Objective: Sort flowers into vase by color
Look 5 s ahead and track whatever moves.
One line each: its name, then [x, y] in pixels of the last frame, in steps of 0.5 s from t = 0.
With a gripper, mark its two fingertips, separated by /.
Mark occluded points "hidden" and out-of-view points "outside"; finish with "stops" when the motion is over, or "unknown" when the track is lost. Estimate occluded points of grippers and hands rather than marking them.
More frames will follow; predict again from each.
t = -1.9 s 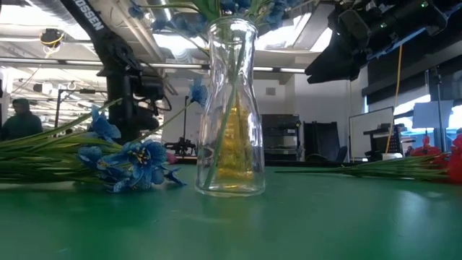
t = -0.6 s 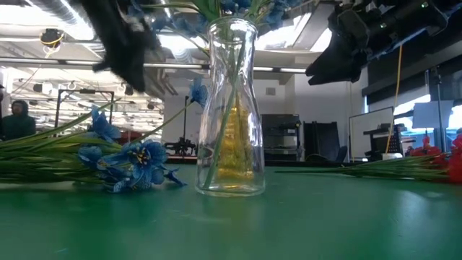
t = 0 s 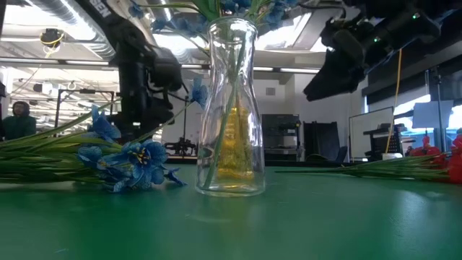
robot's left gripper: [134, 155]/[145, 156] [134, 162]/[142, 164] [143, 153]/[143, 153] [166, 26]/[166, 26] outside outside outside outside outside outside outside
robot's right gripper: [304, 94]/[308, 100] [298, 101]/[302, 107] stops

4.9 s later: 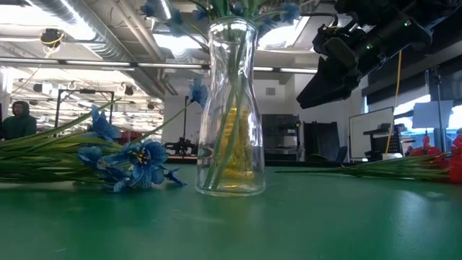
robot's left gripper: outside outside outside [140, 13]/outside [135, 87]/[135, 75] [162, 91]/[164, 82] [170, 92]/[173, 84] [170, 92]/[173, 84] [170, 92]/[173, 84] [169, 94]/[171, 85] [167, 95]/[168, 86]
robot's right gripper: [298, 100]/[302, 107] [298, 100]/[302, 107] [294, 94]/[298, 102] [285, 85]/[285, 96] [265, 104]/[263, 114] [246, 96]/[247, 108] [233, 102]/[235, 113] [233, 112]/[240, 118] [236, 118]/[244, 123] [236, 113]/[242, 122] [246, 106]/[250, 116]

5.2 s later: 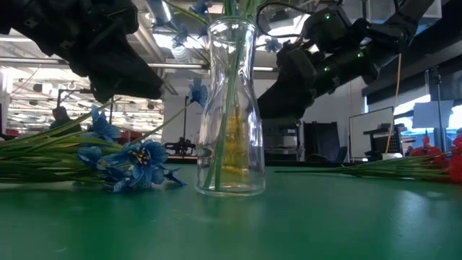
blue flower bunch: [92, 155] [92, 155] [92, 155] [92, 155] [93, 156] [98, 150] [110, 116] hidden hidden hidden hidden
robot's left gripper: [161, 95]/[160, 86] [130, 39]/[126, 22] outside outside outside outside [58, 106]/[58, 105] outside outside outside outside
robot's right gripper: [254, 107]/[257, 116] [293, 101]/[294, 109] [303, 98]/[303, 101] [303, 99]/[303, 102] [303, 99]/[303, 102] [303, 99]/[303, 102] [303, 99]/[303, 102] [303, 99]/[303, 102] [301, 96]/[301, 99] [284, 57]/[283, 62] outside

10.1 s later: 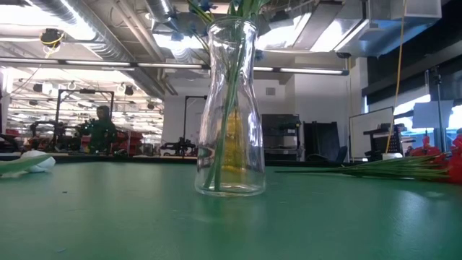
blue flower bunch: hidden [290, 9] [285, 10] [274, 11] [262, 11] [250, 11] [245, 11] [240, 13] [234, 19] [236, 27] [257, 33]
robot's left gripper: outside outside outside [167, 21]/[169, 8] [166, 24]/[168, 12] [165, 32]/[167, 20] stops
robot's right gripper: outside outside [290, 0]/[290, 0] [270, 22]/[270, 22] [250, 32]/[250, 32] [234, 51]/[234, 51] [236, 39]/[236, 39] [234, 58]/[234, 58] [234, 84]/[234, 86] [238, 93]/[240, 100] [259, 67]/[259, 78]

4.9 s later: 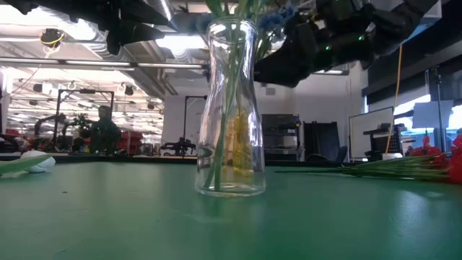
blue flower bunch: [256, 32] [258, 36] [259, 40] [260, 43] stops
white tulip: [27, 163] [27, 163] [27, 163] [28, 163] [29, 164] [34, 164] [48, 164] [87, 154] hidden hidden hidden
robot's left gripper: [164, 34]/[167, 23] [151, 65]/[154, 56] [98, 83]/[100, 67] [2, 124]/[18, 115] outside outside [19, 179]/[38, 176] [65, 168]/[66, 168] [149, 39]/[149, 39] outside outside
robot's right gripper: [253, 68]/[254, 79] [293, 86]/[291, 94] [317, 109]/[315, 115] [330, 121]/[330, 125] [330, 121]/[330, 125] [322, 116]/[322, 120] [321, 116]/[322, 120] [319, 114]/[320, 119] [318, 114]/[320, 119] [312, 103]/[313, 113] [305, 95]/[306, 106]

